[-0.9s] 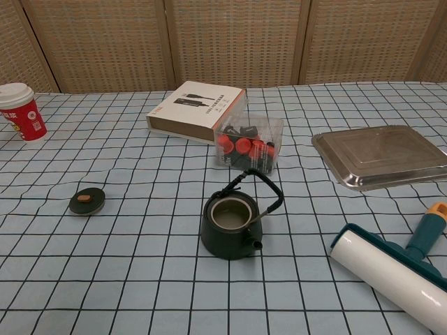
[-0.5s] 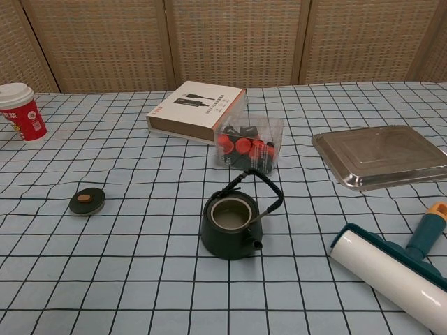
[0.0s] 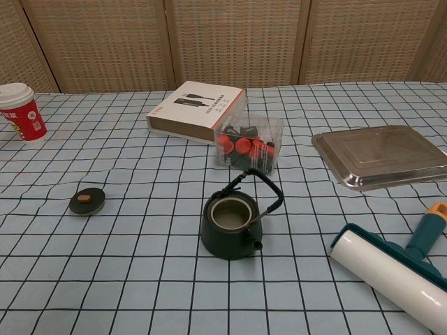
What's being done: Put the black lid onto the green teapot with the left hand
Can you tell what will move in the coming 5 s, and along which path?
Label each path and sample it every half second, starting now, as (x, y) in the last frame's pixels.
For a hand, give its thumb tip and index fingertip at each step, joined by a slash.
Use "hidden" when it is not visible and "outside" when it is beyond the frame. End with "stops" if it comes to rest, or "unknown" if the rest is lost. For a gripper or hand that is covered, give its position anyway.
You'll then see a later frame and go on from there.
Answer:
black lid with wooden knob: (87, 202) (87, 202) (87, 202) (87, 202) (86, 202) (85, 204) (88, 199) (118, 185) (198, 189) (236, 200) (236, 207)
five-fingered robot hand: outside outside (26, 195)/(53, 155) (69, 212)/(98, 175) (79, 220)/(104, 187) (82, 222)/(102, 194) (85, 217)/(105, 188) (114, 203)/(136, 173) (190, 207)/(217, 177) (228, 218)/(255, 190) (228, 226)/(255, 197)

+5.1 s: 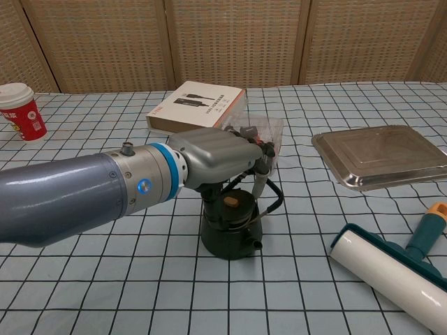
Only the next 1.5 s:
five-fingered robot hand: (226, 226)/(254, 198) (217, 221)/(261, 180) (216, 221)/(267, 171) (190, 209)/(244, 153)

